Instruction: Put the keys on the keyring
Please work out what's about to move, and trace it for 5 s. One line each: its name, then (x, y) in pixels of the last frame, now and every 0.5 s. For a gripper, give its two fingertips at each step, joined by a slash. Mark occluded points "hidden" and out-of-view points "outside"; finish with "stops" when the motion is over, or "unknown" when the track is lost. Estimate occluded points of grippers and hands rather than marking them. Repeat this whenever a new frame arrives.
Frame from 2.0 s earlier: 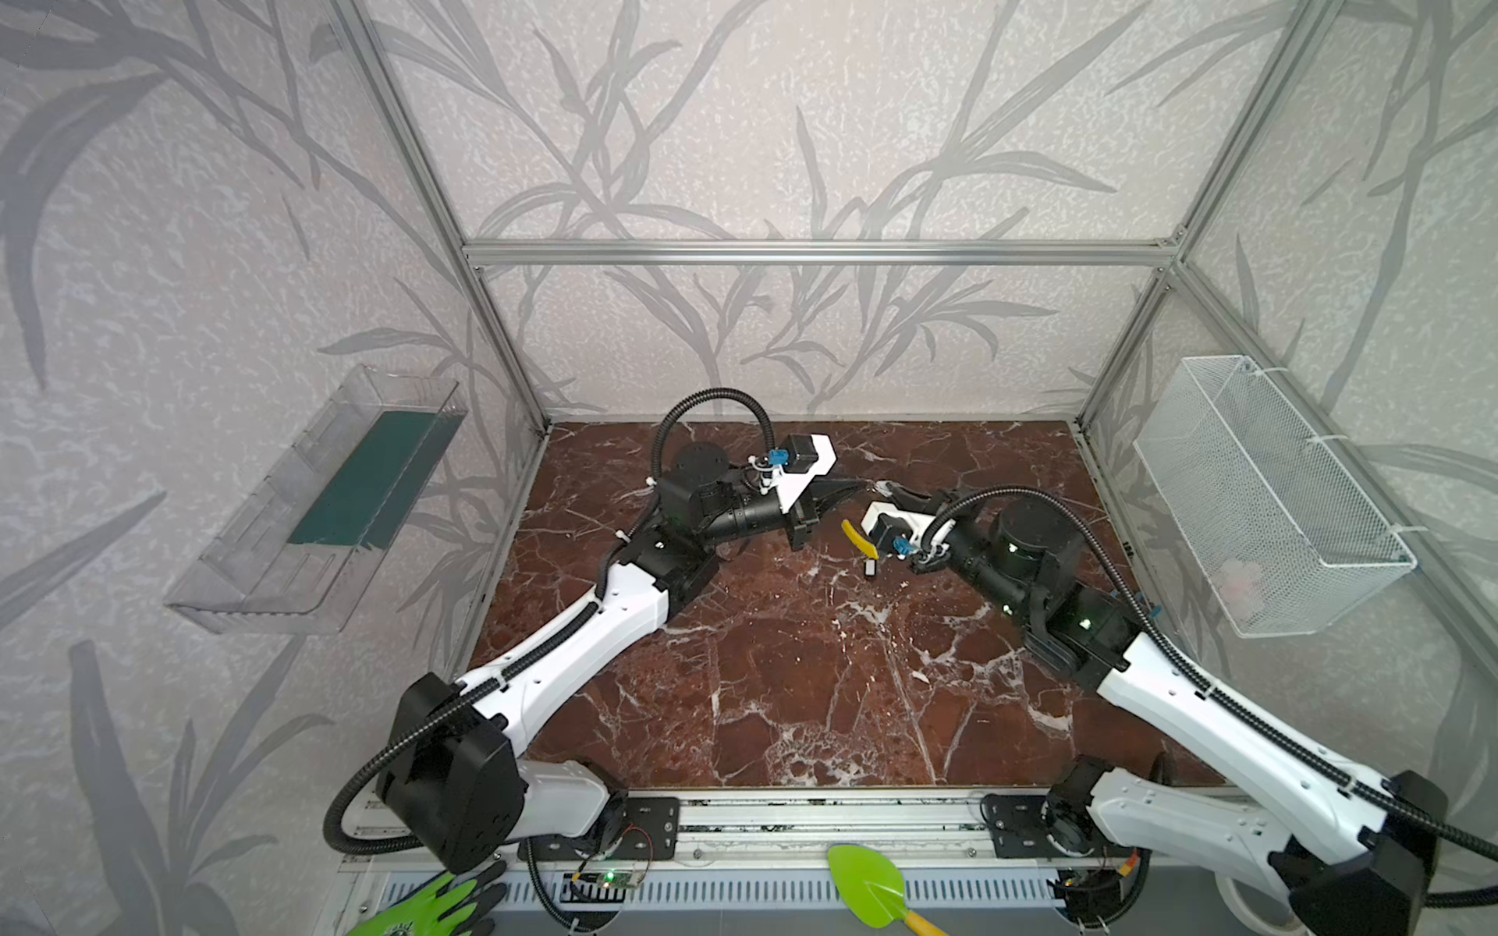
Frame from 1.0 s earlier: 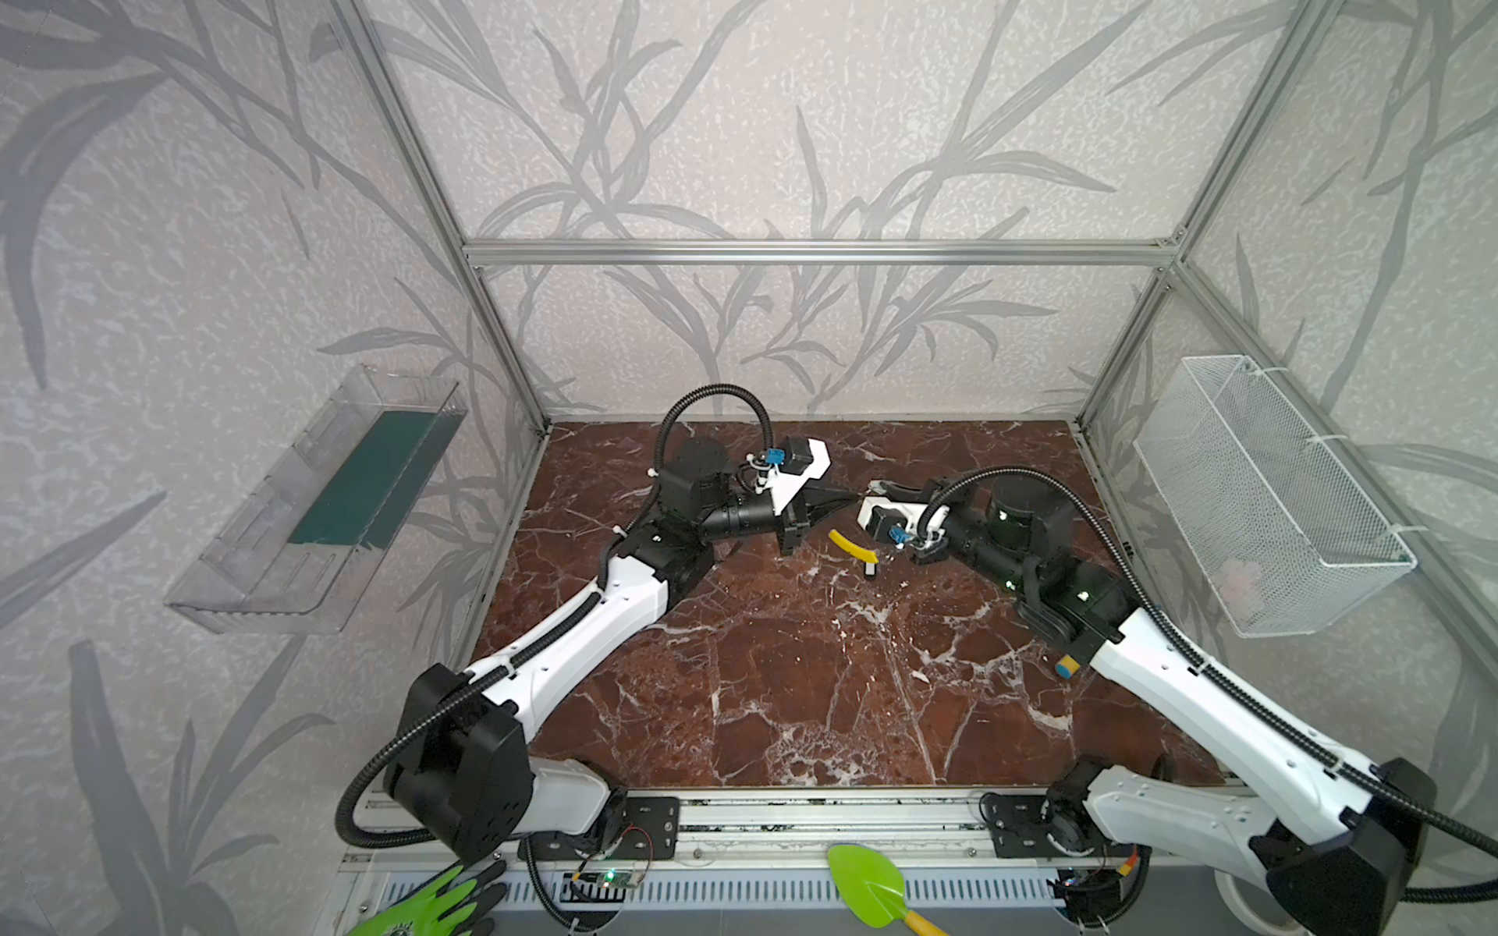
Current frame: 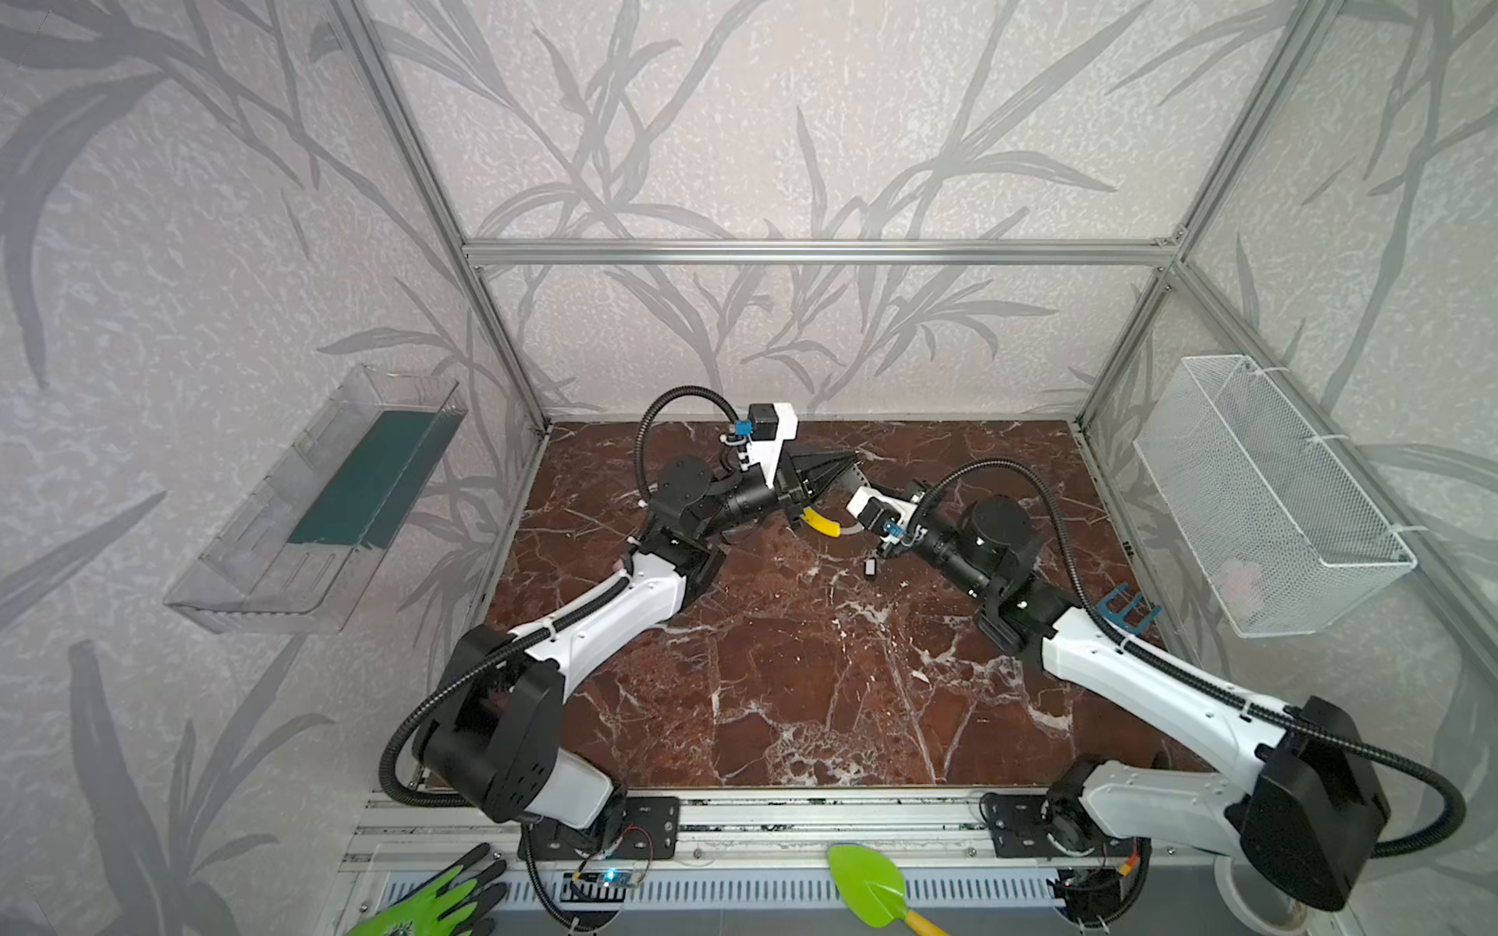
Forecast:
large metal keyring with yellow sleeve: (831, 503) (859, 491) (861, 505) (867, 512) (876, 514) (867, 530) (851, 546) (851, 550) (858, 537) (862, 519) (869, 522)
key with pale tag: (854, 477) (864, 470) (869, 477) (871, 483) (873, 489) (870, 510) (863, 529) (860, 532) (866, 520) (875, 503) (880, 501)
left gripper: (857, 454)/(857, 459) (859, 449)/(859, 456) (864, 456)/(864, 461) (867, 464)/(867, 469) (868, 474)/(868, 478) (866, 497)/(866, 502) (858, 517)/(858, 522) (857, 519)/(857, 524) (862, 505)/(862, 510) (867, 485)/(867, 489) (869, 480)/(869, 485)
right gripper: (854, 477)/(852, 482) (913, 494)/(908, 503) (884, 474)/(883, 485) (873, 468)/(873, 479) (873, 473)/(873, 483) (872, 496)/(872, 503) (864, 517)/(864, 522) (861, 519)/(861, 524) (871, 516)/(870, 523) (883, 507)/(881, 517) (884, 488)/(883, 499)

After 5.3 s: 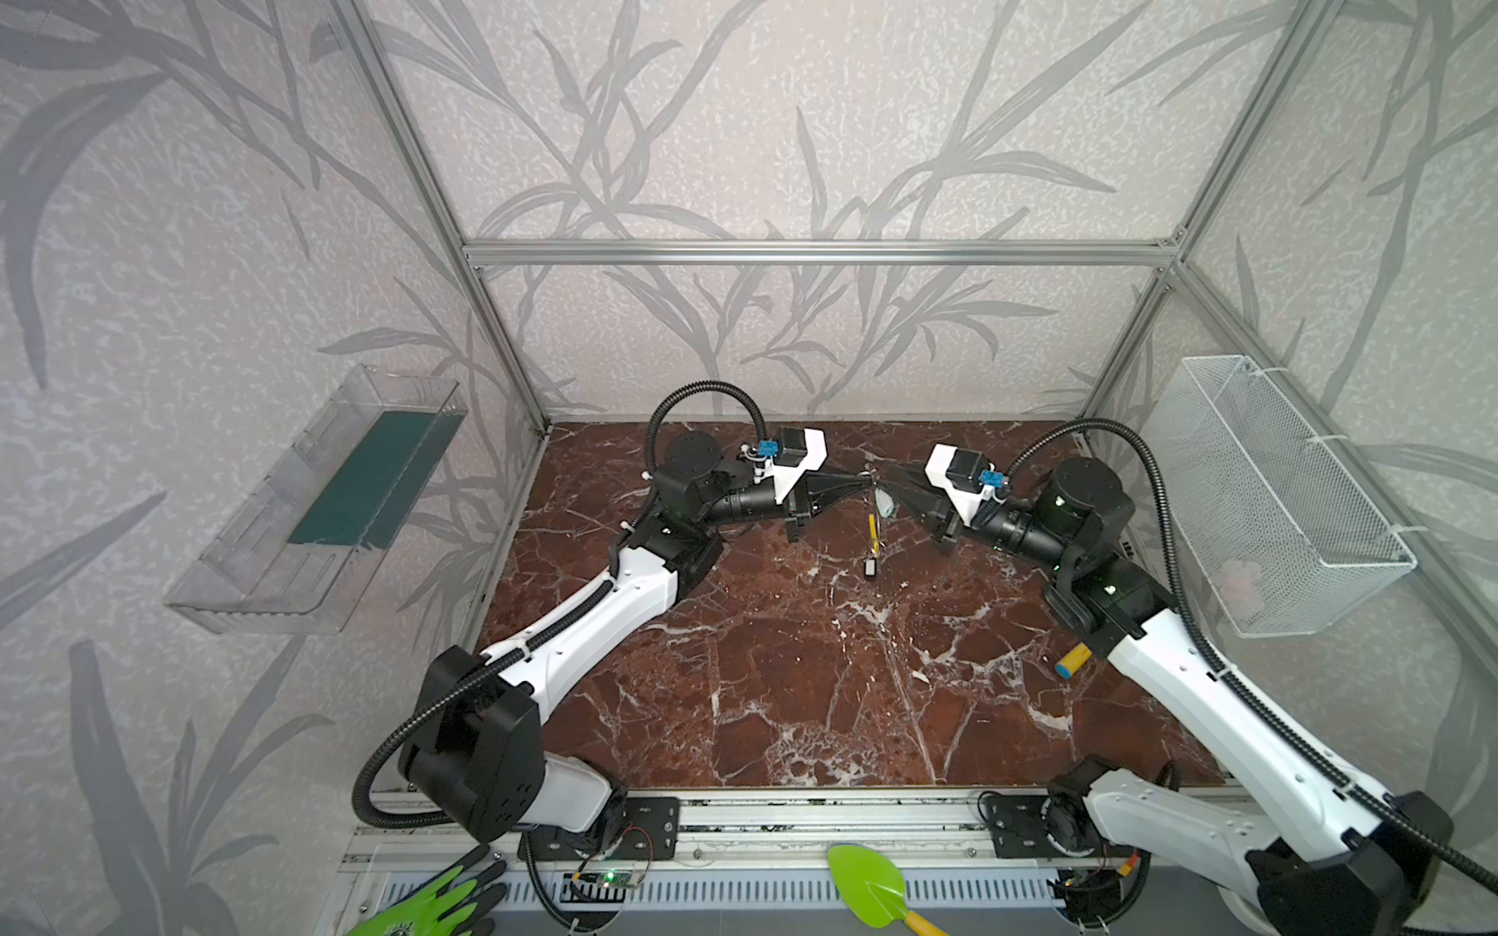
large metal keyring with yellow sleeve: (873, 524) (868, 531) (868, 534) (868, 535) (868, 538) (866, 545) (859, 552) (866, 548) (871, 542) (871, 534) (873, 530)
key with pale tag: (882, 501) (884, 515) (880, 517) (880, 521) (878, 524) (873, 524) (869, 533) (874, 531) (879, 525) (880, 516) (883, 509)
left gripper: (871, 477)/(871, 482) (868, 490)/(868, 494) (868, 494)/(868, 498) (868, 498)/(868, 503) (867, 503)/(867, 508) (864, 510)/(864, 514) (866, 514)/(866, 519) (872, 509)/(872, 514) (877, 502)/(877, 506) stops
right gripper: (885, 477)/(885, 489) (875, 487)/(880, 499) (873, 491)/(875, 503) (872, 494)/(873, 505) (871, 498)/(871, 507) (873, 503)/(873, 510) (871, 512)/(871, 519) (883, 511)/(880, 522) stops

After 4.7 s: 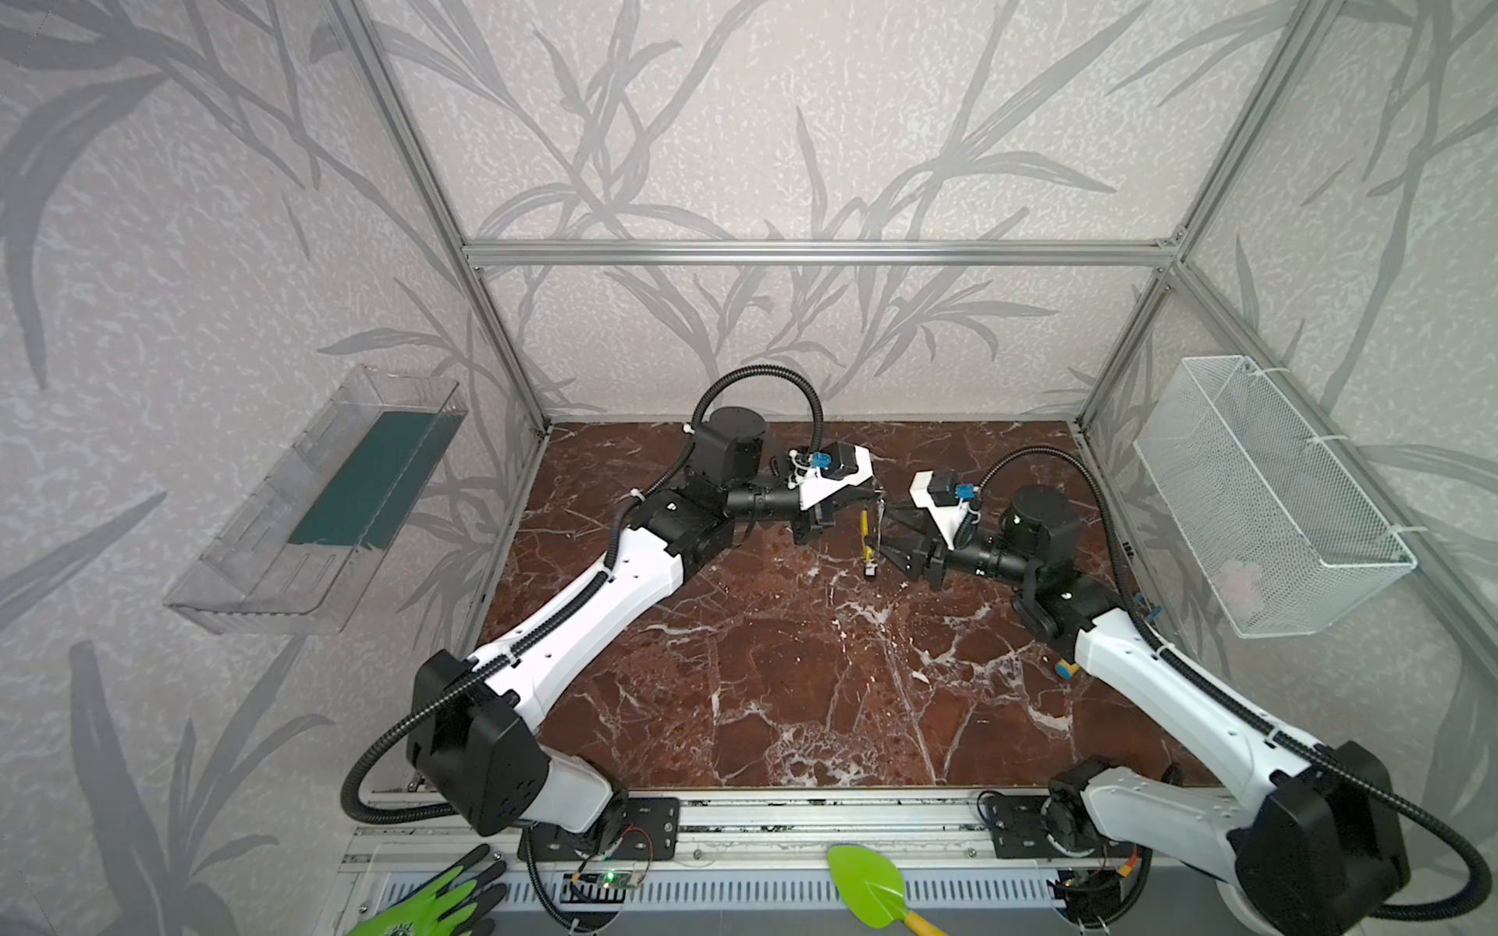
large metal keyring with yellow sleeve: (871, 531) (875, 529) (867, 534) (845, 548) (803, 572) (746, 611) (778, 634) (791, 643) stops
key with pale tag: (880, 512) (885, 505) (881, 504) (857, 520) (811, 553) (759, 603) (809, 643) (838, 651) stops
left gripper: (880, 491)/(880, 496) (878, 491)/(878, 496) (873, 493)/(873, 498) (838, 509)/(839, 516) (777, 521)/(779, 534) (710, 494)/(713, 510) (714, 509)/(719, 524) (719, 518)/(724, 532) (757, 539)/(765, 549) (784, 566)/(794, 570) (784, 587)/(796, 587)
right gripper: (887, 512)/(878, 541) (890, 505)/(882, 519) (886, 502)/(882, 509) (859, 519)/(857, 524) (808, 553)/(808, 560) (755, 601)/(756, 608) (799, 643)/(801, 650) (834, 643)/(836, 656) (849, 609)/(847, 622) stops

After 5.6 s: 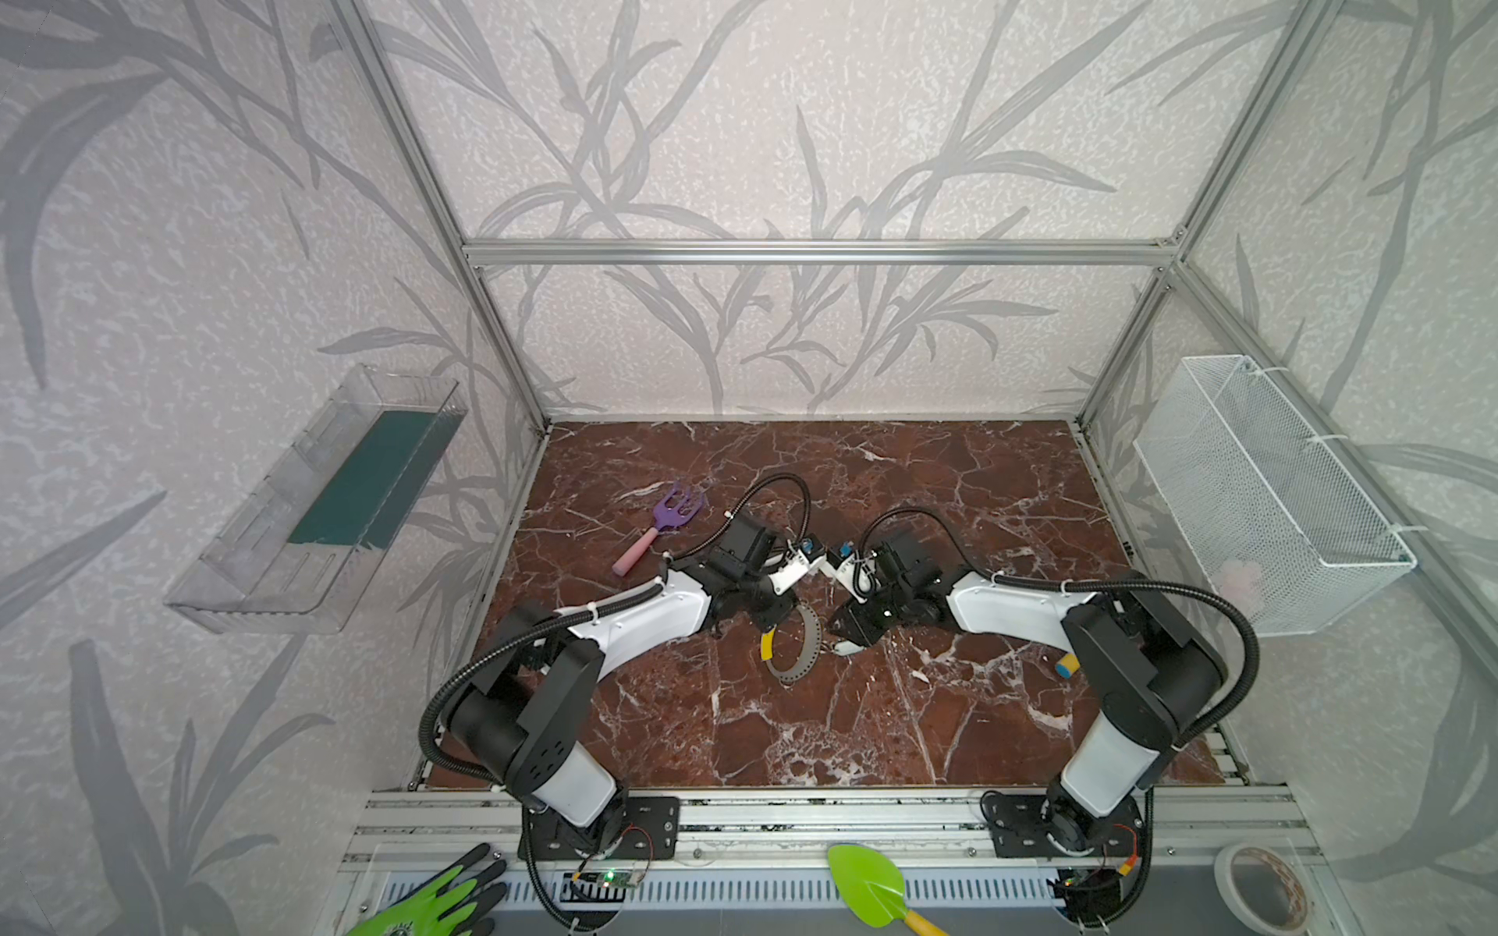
large metal keyring with yellow sleeve: (791, 643) (791, 643) (791, 643) (791, 643) (792, 643) (802, 634) (828, 579) (847, 542) (839, 543) (844, 531) (845, 532)
key with pale tag: (845, 646) (845, 646) (845, 646) (845, 648) (843, 655) (841, 649) (830, 607) (829, 594) (839, 583) stops
left gripper: (784, 613)/(798, 606) (794, 616)/(809, 608) (803, 620)/(818, 611) (810, 620)/(819, 615) (813, 616)/(820, 613) (819, 601)/(823, 600) (833, 562)/(835, 566) (844, 519)/(845, 524) stops
right gripper: (833, 620)/(831, 629) (848, 609)/(845, 618) (872, 602)/(872, 613) (885, 601)/(887, 613) (882, 597)/(884, 609) (870, 586)/(867, 598) (865, 553)/(861, 568) (873, 516)/(869, 534) (862, 511)/(861, 525) stops

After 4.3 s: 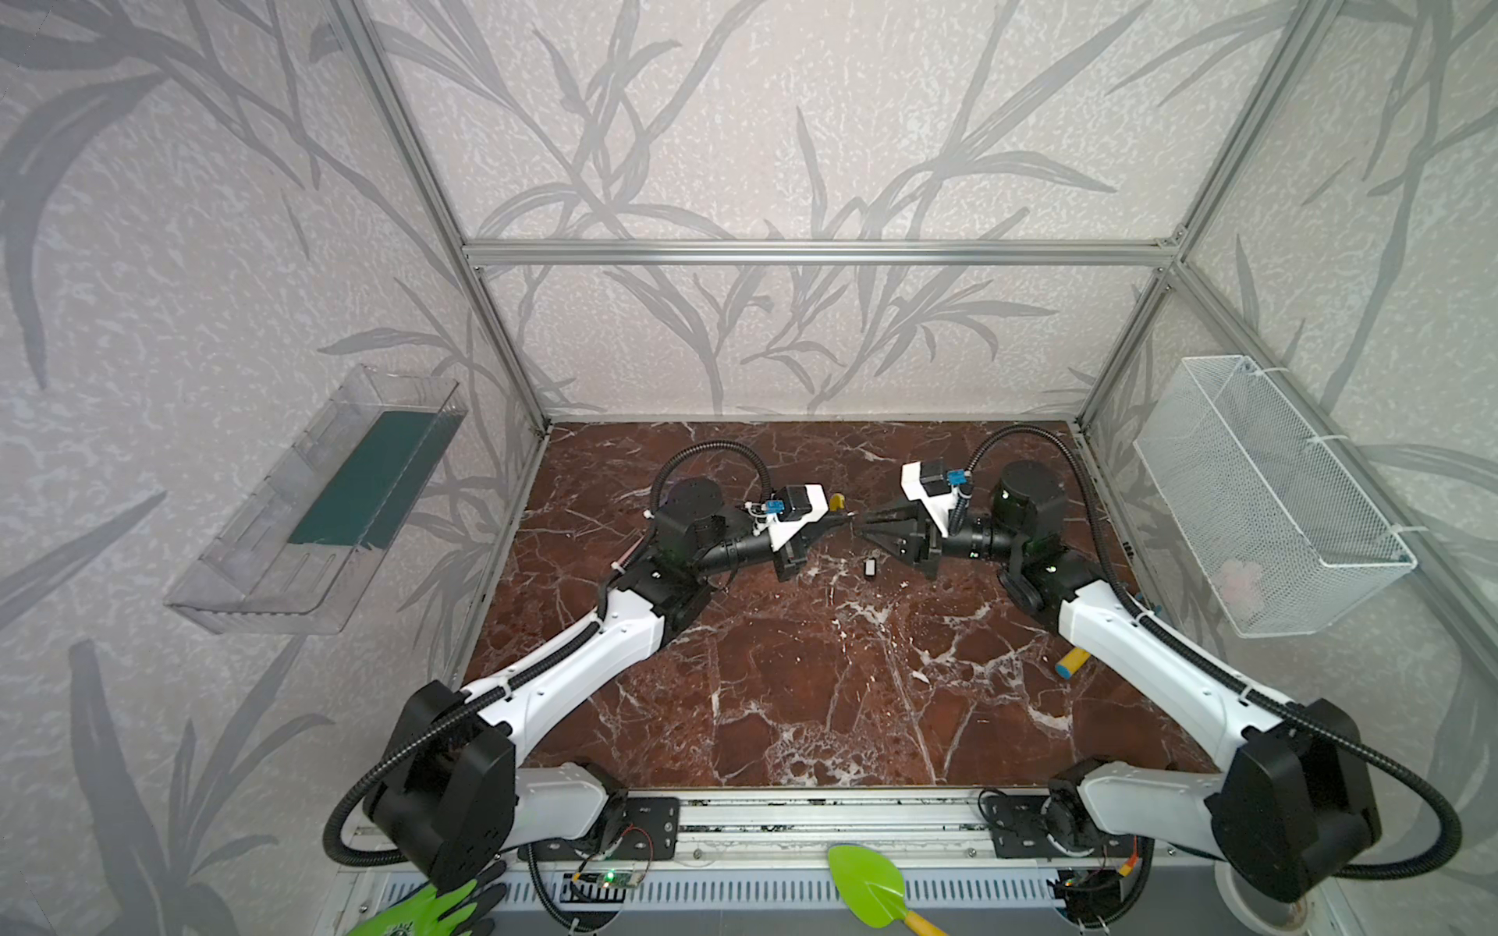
large metal keyring with yellow sleeve: (843, 531) (847, 531) (841, 534) (838, 537) (848, 543) (851, 541) (851, 534) (855, 522) (859, 510) (877, 510) (878, 510)
key with pale tag: (843, 578) (847, 580) (843, 579) (843, 578) (856, 575) (862, 572) (856, 568) (855, 566) (854, 564) (874, 562) (878, 557)
left gripper: (850, 515)/(850, 519) (847, 517)/(847, 522) (845, 517)/(845, 522) (844, 518)/(844, 523) (853, 521)/(853, 526) (857, 517)/(857, 522) (857, 514)/(857, 519) (858, 498)/(858, 503) (859, 482)/(859, 487) stops
right gripper: (857, 515)/(859, 529) (852, 515)/(854, 522) (855, 512)/(856, 519) (858, 512)/(858, 519) (862, 521)/(862, 528) (864, 519)/(864, 526) (868, 513)/(868, 520) (878, 505)/(878, 513) (887, 496)/(887, 505) (881, 480)/(883, 490) (878, 480)/(880, 489)

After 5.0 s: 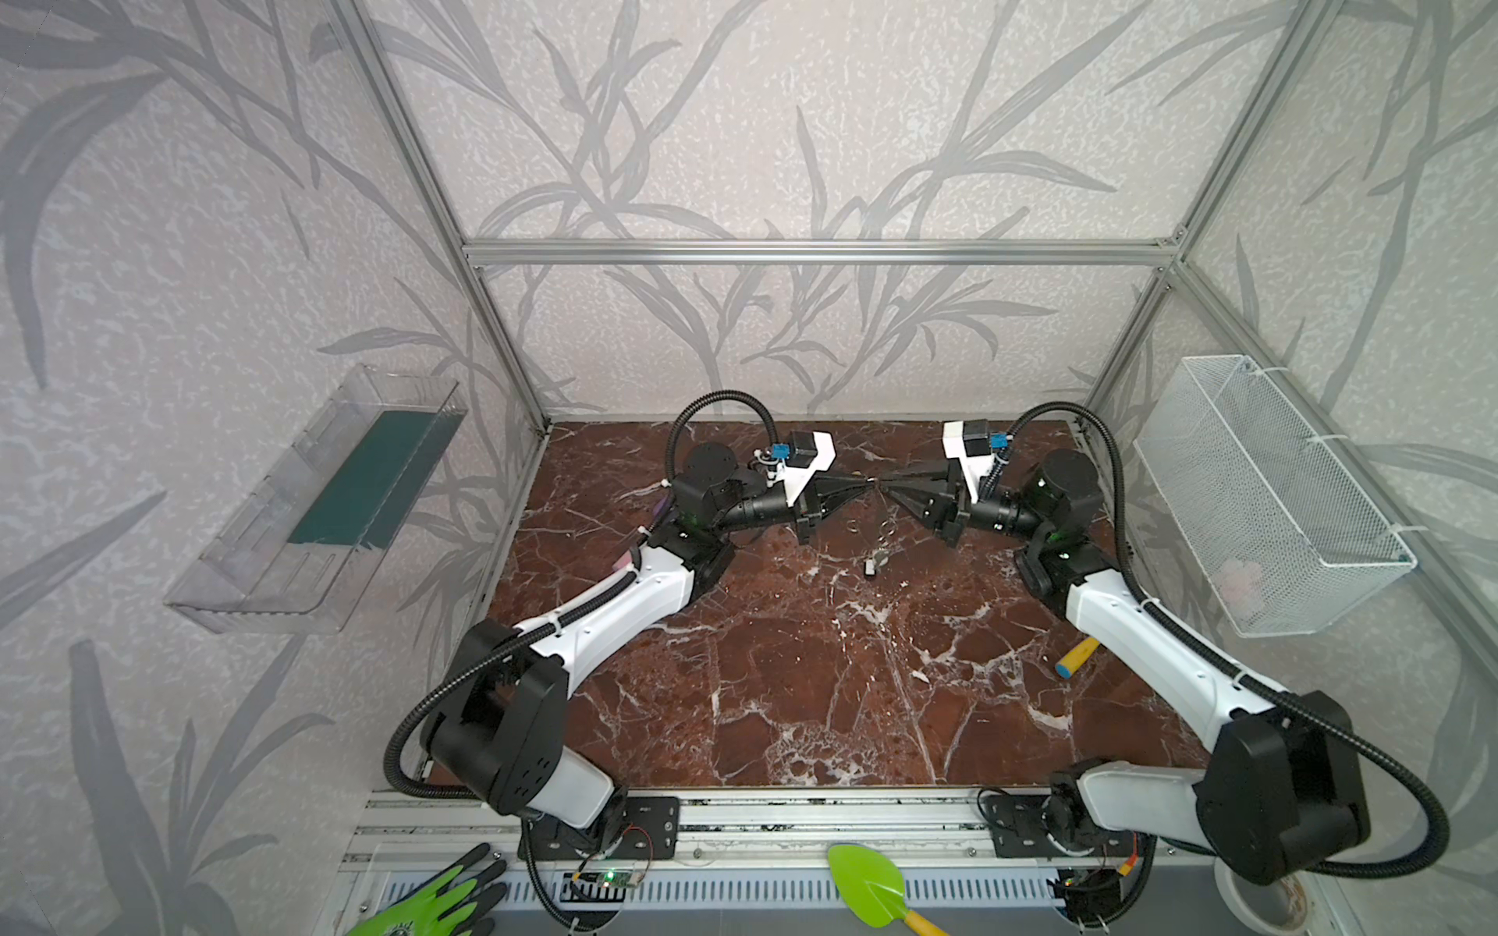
large metal keyring with yellow sleeve: (878, 510) (875, 512) (871, 512) (869, 514) (877, 540) stops
key with pale tag: (878, 557) (861, 562) (868, 562) (854, 567) (845, 581) (867, 580) stops
left gripper: (868, 484)/(868, 489) (871, 482)/(871, 487) (871, 484)/(871, 491) (869, 492)/(871, 501) (861, 499)/(860, 508) (866, 516)/(864, 526) stops
right gripper: (878, 480)/(880, 489) (875, 482)/(878, 496) (875, 482)/(878, 491) (879, 482)/(881, 490) (878, 506)/(879, 511) (878, 518)/(878, 523) (873, 519)/(873, 524) (870, 518)/(870, 522) (873, 513)/(873, 519) stops

